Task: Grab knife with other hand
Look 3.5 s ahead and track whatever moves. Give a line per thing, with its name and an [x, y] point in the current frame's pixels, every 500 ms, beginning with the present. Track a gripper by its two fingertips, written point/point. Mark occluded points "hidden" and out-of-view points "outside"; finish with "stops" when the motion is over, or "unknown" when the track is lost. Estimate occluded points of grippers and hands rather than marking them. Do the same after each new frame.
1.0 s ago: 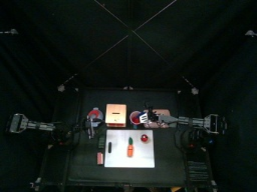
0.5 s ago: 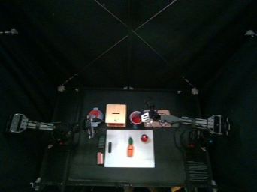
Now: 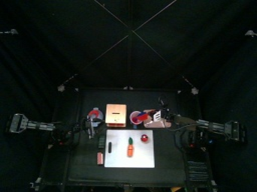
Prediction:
red plastic knife: [146, 116] [141, 123] [133, 132] [128, 133] stops
left gripper: [105, 121]/[105, 122] [108, 121]/[108, 123] [114, 125]/[115, 133] [120, 132]/[120, 140] [120, 132]/[120, 140] [123, 134]/[123, 140] [123, 135]/[123, 138] [122, 136]/[122, 137]
right gripper: [148, 113]/[149, 115] [144, 119]/[145, 121] [136, 128]/[137, 130] [131, 129]/[132, 131] [131, 130]/[132, 132] [131, 130]/[132, 133] [131, 131]/[132, 134] [131, 133]/[132, 135]

